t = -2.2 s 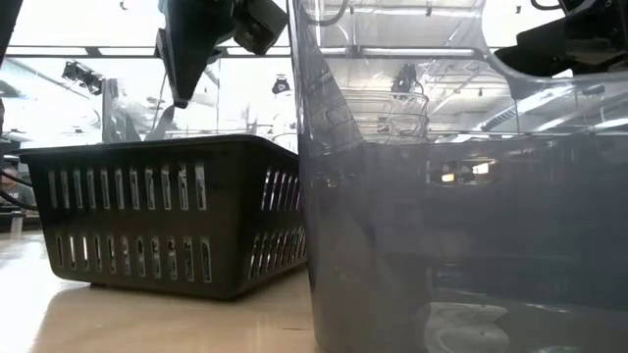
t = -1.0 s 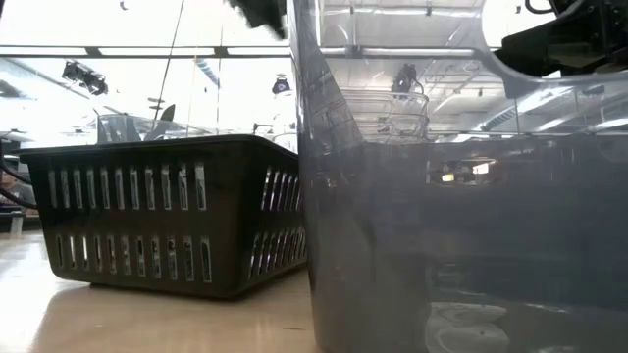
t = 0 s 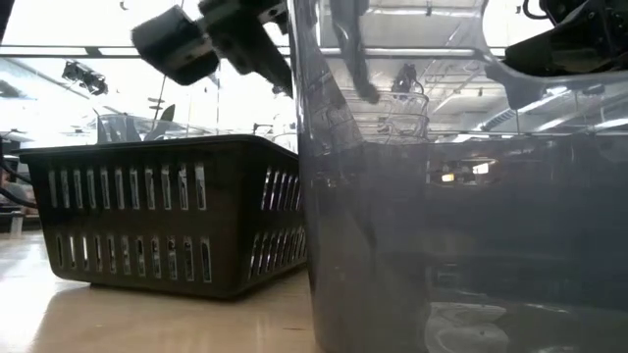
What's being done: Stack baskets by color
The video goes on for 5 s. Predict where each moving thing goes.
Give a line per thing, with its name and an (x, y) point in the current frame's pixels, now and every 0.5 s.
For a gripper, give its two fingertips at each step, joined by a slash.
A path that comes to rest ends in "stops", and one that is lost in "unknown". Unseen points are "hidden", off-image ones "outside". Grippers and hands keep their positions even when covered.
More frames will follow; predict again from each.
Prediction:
smoky gray translucent bin: (491, 167) (508, 167) (510, 165) (510, 93) (392, 5) (223, 22) (174, 42) (181, 54) (179, 91) (176, 122) (170, 132)
robot's left gripper: (372, 98)/(330, 121) (403, 116)/(355, 142) (387, 160)/(364, 172) (409, 116)/(408, 117) outside outside (83, 16)/(82, 16) (112, 27)/(111, 26) (105, 70)/(104, 70) (98, 81)/(97, 81) (93, 94)/(87, 93)

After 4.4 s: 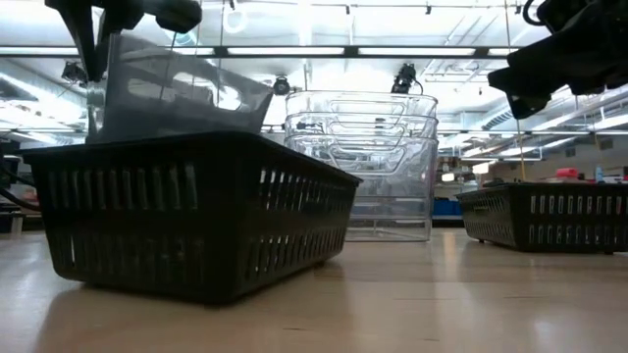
smoky gray translucent bin: (177, 120) (171, 130) (166, 141) (163, 147) stops
robot's left gripper: (99, 83)/(99, 83) (103, 82)/(100, 81) (104, 95)/(78, 87) (170, 15)/outside (220, 17)/outside outside outside outside outside outside outside
robot's right gripper: (504, 63)/(485, 80) (509, 60)/(488, 77) (509, 60)/(488, 78) (499, 67)/(480, 81) (485, 60)/(467, 72) (469, 68)/(455, 78) (471, 65)/(456, 76) (475, 61)/(458, 74) (472, 72)/(457, 83) (468, 73)/(454, 84) (468, 65)/(453, 76)

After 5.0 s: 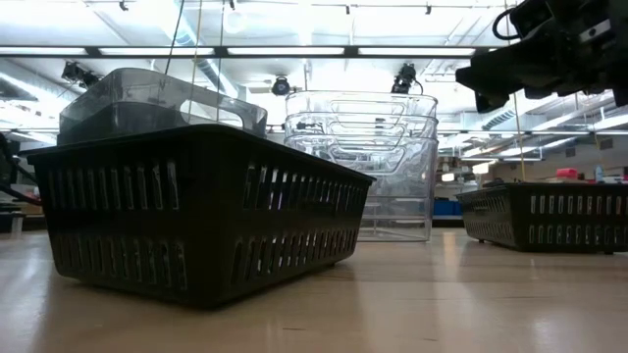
black slotted basket: hidden hidden hidden hidden hidden hidden (145, 0) (221, 34) (203, 54) (201, 124) (198, 194)
robot's left gripper: outside outside outside outside outside outside outside outside outside (119, 68)/(112, 65) (144, 81)/(74, 35)

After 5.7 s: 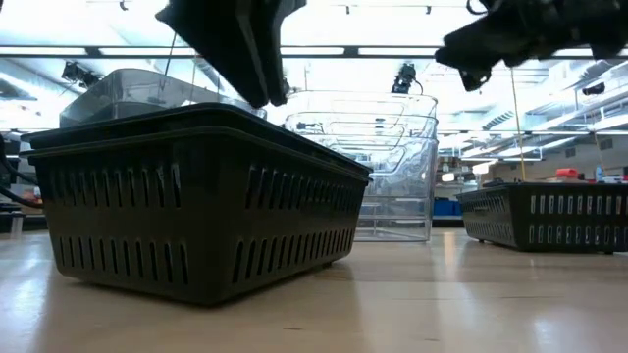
robot's left gripper: (283, 102)/(270, 104) (290, 99)/(282, 103) (244, 35)/(242, 35) (195, 40)/(195, 40) (152, 10)/(152, 10) outside outside (123, 0)/outside (121, 10)/(121, 10) (122, 14)/(122, 14) (116, 34)/(115, 32)
robot's right gripper: (444, 45)/(434, 58) (418, 38)/(415, 52) (423, 26)/(419, 44) (454, 23)/(449, 45) outside/(420, 25) outside/(355, 12) outside outside outside outside outside

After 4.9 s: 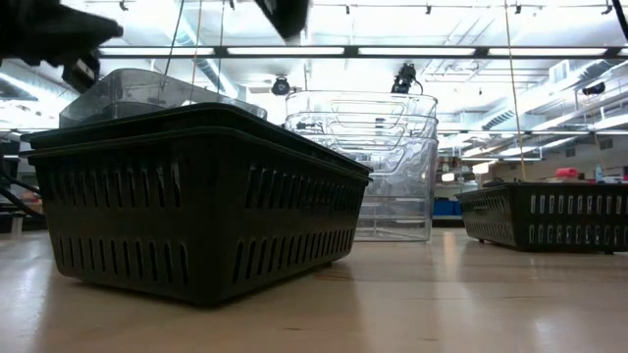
black slotted basket: (197, 214) (197, 214) (197, 214) (197, 214) (203, 212) (246, 208) (357, 211) (424, 213) stops
black slotted basket: (198, 194) (198, 194) (198, 194) (198, 194) (204, 193) (249, 187) (358, 187) (424, 187) stops
black slotted basket: (549, 217) (549, 217) (549, 217) (549, 217) (549, 217) (549, 217) (549, 217) (549, 217) (549, 217) (550, 216) (544, 189)
robot's left gripper: (117, 23)/(115, 21) (115, 41)/(113, 38) stops
robot's right gripper: outside outside outside/(204, 20) (271, 46)/(249, 91) (190, 82)/(220, 115) (311, 181)/(307, 192) (443, 151)/(408, 160) (527, 157)/(494, 153) (564, 180)/(538, 175) (588, 221)/(563, 213) (591, 221)/(590, 221)

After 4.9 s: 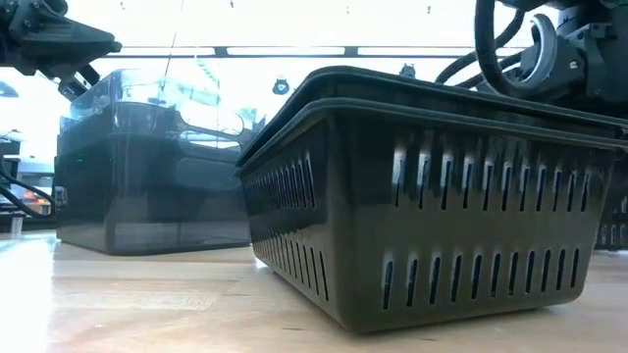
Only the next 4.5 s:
black slotted basket: (551, 215) (515, 84) (436, 13) hidden hidden hidden (414, 83) (419, 152) (420, 170) (420, 170)
robot's right gripper: (587, 230)/(580, 229) (538, 95)/(538, 95) outside outside outside outside (479, 58)/(462, 71) outside/(364, 22) outside outside

